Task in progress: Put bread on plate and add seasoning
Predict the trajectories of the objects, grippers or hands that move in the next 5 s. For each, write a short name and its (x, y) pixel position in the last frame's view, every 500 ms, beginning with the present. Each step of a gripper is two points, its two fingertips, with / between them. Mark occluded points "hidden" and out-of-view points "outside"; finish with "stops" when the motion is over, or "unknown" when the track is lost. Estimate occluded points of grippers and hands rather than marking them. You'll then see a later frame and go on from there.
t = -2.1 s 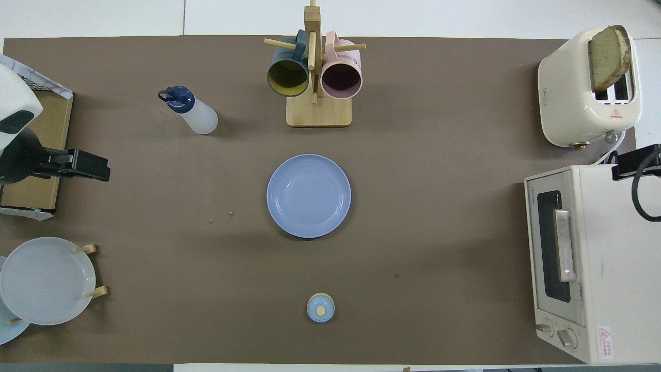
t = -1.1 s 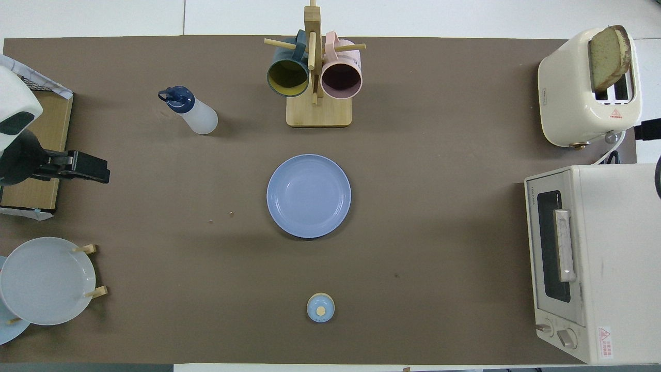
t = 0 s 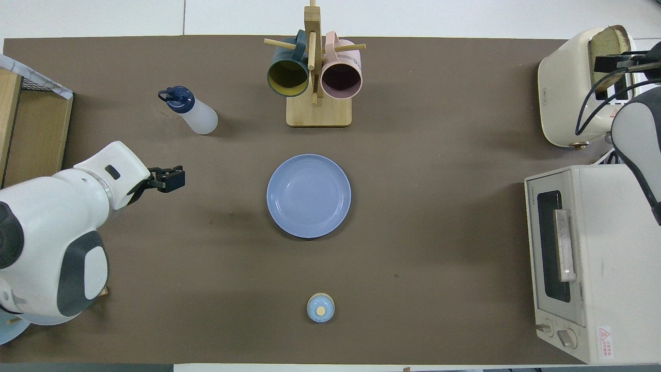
slice of bread: (606, 61) (606, 61) (560, 78) (472, 108) (372, 151) (314, 177) (298, 184) (296, 188) (297, 190) (303, 188) (312, 186)
robot's left gripper: (176, 168)/(132, 163) (198, 163)/(158, 158) (213, 163)/(176, 156) (223, 163)/(187, 156) (218, 151)/(181, 144) (215, 143)/(178, 138) (207, 134)/(170, 129) (211, 123)/(174, 123) (214, 116)/(177, 116) (216, 111)/(179, 111) (215, 109)/(179, 109)
robot's right gripper: (647, 54)/(598, 59) (622, 55)/(611, 56) (614, 57)/(609, 58) (511, 83)/(507, 83) (367, 141)/(362, 141) (314, 184)/(310, 184) (300, 187)/(296, 187) (296, 192)/(292, 192) (299, 199)/(295, 199) (316, 193)/(313, 193) (329, 190)/(326, 190)

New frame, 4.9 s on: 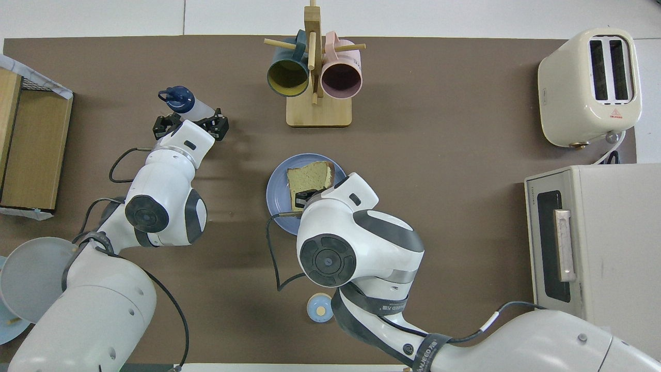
seasoning bottle with blue cap: (192, 111) (192, 111) (192, 111) (192, 111) (186, 104) (180, 80) (182, 80) (208, 119) (239, 178) (253, 214) (259, 230)
robot's left gripper: (216, 109)/(179, 109) (213, 110)/(176, 111) (213, 108)/(177, 110) (210, 106)/(180, 109) (201, 97)/(180, 100) (196, 79)/(177, 81) (198, 85)/(177, 81) (218, 134)/(203, 118) (238, 195)/(233, 172) (255, 233)/(251, 208) (263, 253)/(259, 228)
robot's right gripper: (328, 190)/(325, 190) (341, 190)/(318, 189) (352, 184)/(311, 181) (454, 150)/(406, 151) (636, 169)/(578, 167) (646, 177)/(587, 174) (655, 180)/(597, 178) (619, 170)/(564, 171) (481, 164)/(429, 148) (361, 174)/(311, 153) (315, 212)/(269, 201)

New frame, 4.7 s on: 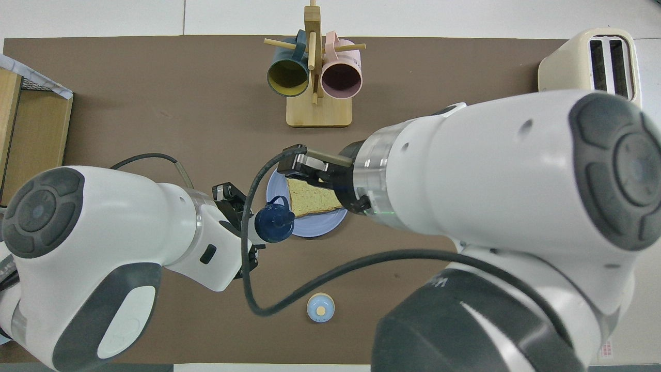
robot's right gripper: (340, 185)/(293, 169) (315, 221)/(272, 211) (314, 236)/(275, 229) (315, 229)/(279, 222) (312, 230)/(280, 223) (309, 229)/(281, 223) (304, 228)/(285, 224) (302, 225)/(283, 221) (298, 224)/(285, 221) (295, 222)/(286, 220) (299, 207)/(291, 203)

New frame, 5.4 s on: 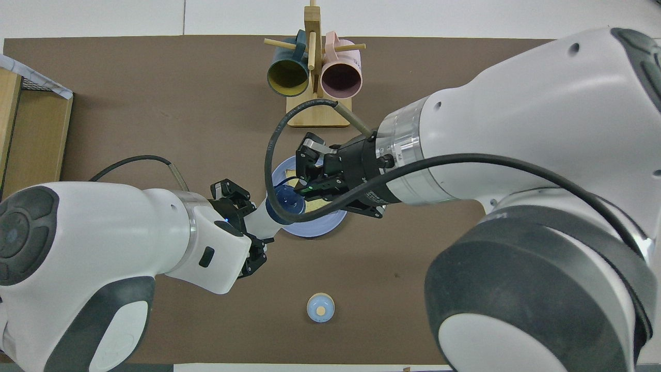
seasoning bottle with blue cap: (264, 220) (267, 231) (264, 231) (256, 223) (258, 217) (259, 199) (269, 186) (275, 180) (254, 166) (227, 148) (260, 171)
robot's left gripper: (267, 238)/(260, 213) (268, 247)/(262, 222) (265, 250)/(260, 225) (242, 235)/(237, 210) (240, 225)/(240, 201) (245, 201)/(248, 179) (247, 191)/(252, 170) (262, 186)/(269, 166) (236, 164)/(243, 145) (200, 147)/(205, 126) (246, 174)/(254, 154)
robot's right gripper: (307, 192)/(300, 187) (321, 168)/(316, 163) (394, 155)/(351, 135) (572, 145)/(518, 135) (645, 173)/(591, 163) (656, 178)/(601, 168) outside/(611, 170) stops

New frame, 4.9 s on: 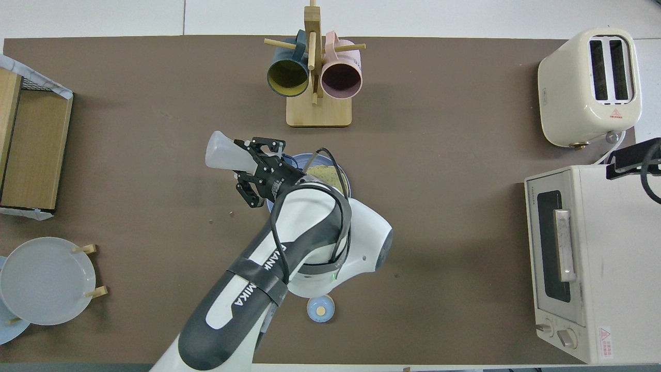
seasoning bottle with blue cap: (249, 162) (299, 202) (254, 167) (224, 141) (271, 176) (275, 181) (233, 148) (216, 122) (197, 109) (187, 118) (194, 129)
robot's left gripper: (230, 162)/(237, 143) (282, 203)/(291, 184) (234, 169)/(239, 149) (203, 144)/(207, 124) (257, 181)/(264, 162) (261, 188)/(263, 169) (215, 164)/(208, 141) (200, 143)/(185, 123) (202, 125)/(181, 113) (203, 126)/(182, 121) (210, 133)/(191, 130)

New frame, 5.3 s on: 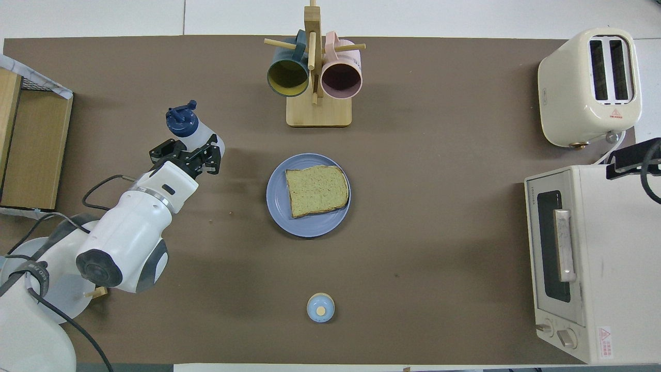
seasoning bottle with blue cap: (197, 135) (206, 138) (212, 141) (213, 142) (212, 146) stops
robot's left gripper: (212, 135)/(193, 132) (221, 138)/(202, 135) (226, 143)/(208, 139) (227, 143)/(209, 139) (232, 146)/(203, 140) (232, 147)/(203, 141) (232, 154)/(199, 147) (228, 172)/(192, 164) (254, 191)/(218, 179) (278, 195)/(242, 182) (283, 171)/(243, 161)

